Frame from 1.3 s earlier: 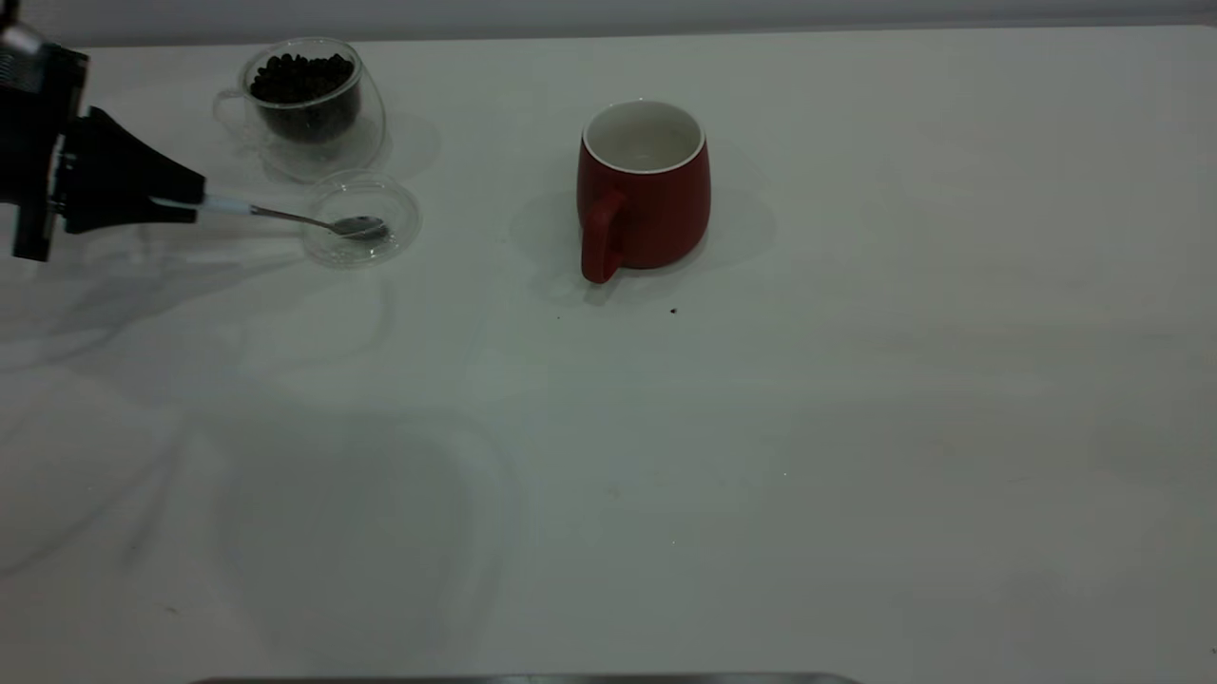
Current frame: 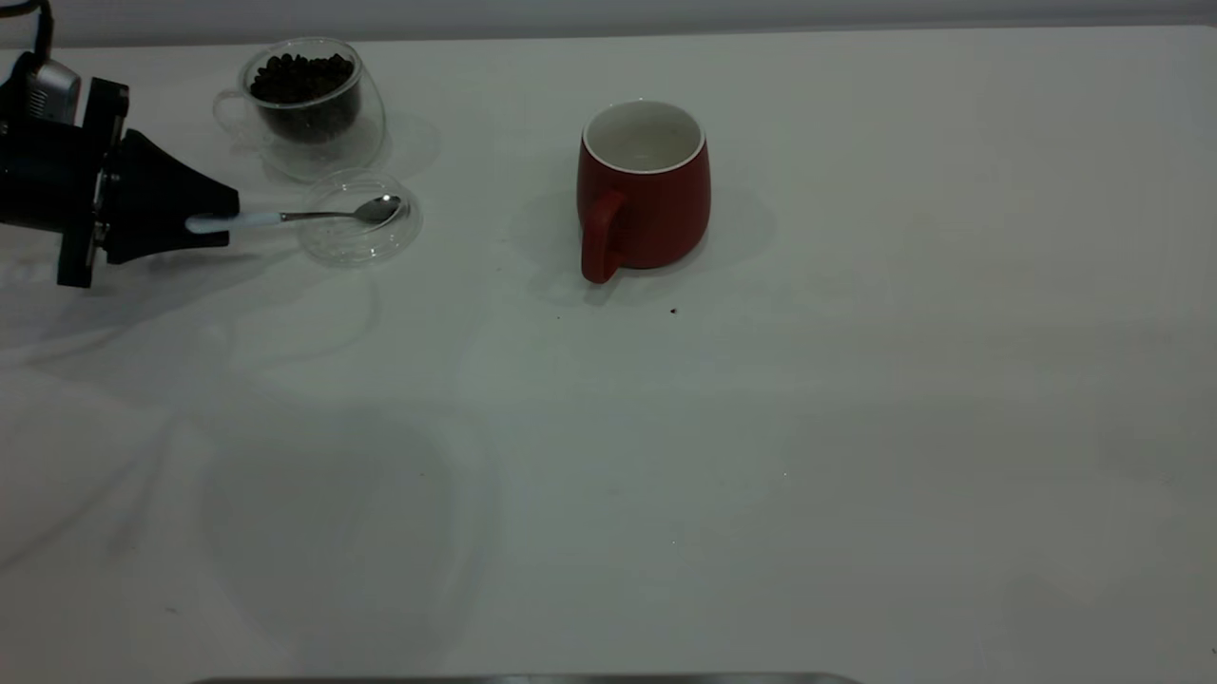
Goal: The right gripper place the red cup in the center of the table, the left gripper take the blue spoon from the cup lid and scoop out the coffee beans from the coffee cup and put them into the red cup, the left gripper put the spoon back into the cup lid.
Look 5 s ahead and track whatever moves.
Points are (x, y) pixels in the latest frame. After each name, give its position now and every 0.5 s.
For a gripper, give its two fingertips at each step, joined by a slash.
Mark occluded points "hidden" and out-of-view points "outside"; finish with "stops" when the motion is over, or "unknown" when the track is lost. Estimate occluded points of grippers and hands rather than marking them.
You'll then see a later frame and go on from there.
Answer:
robot's left gripper: (226, 236)/(235, 207) (225, 240)/(238, 200) (233, 237)/(247, 198) (234, 243)/(251, 194) (189, 256)/(216, 207) outside outside outside outside outside outside

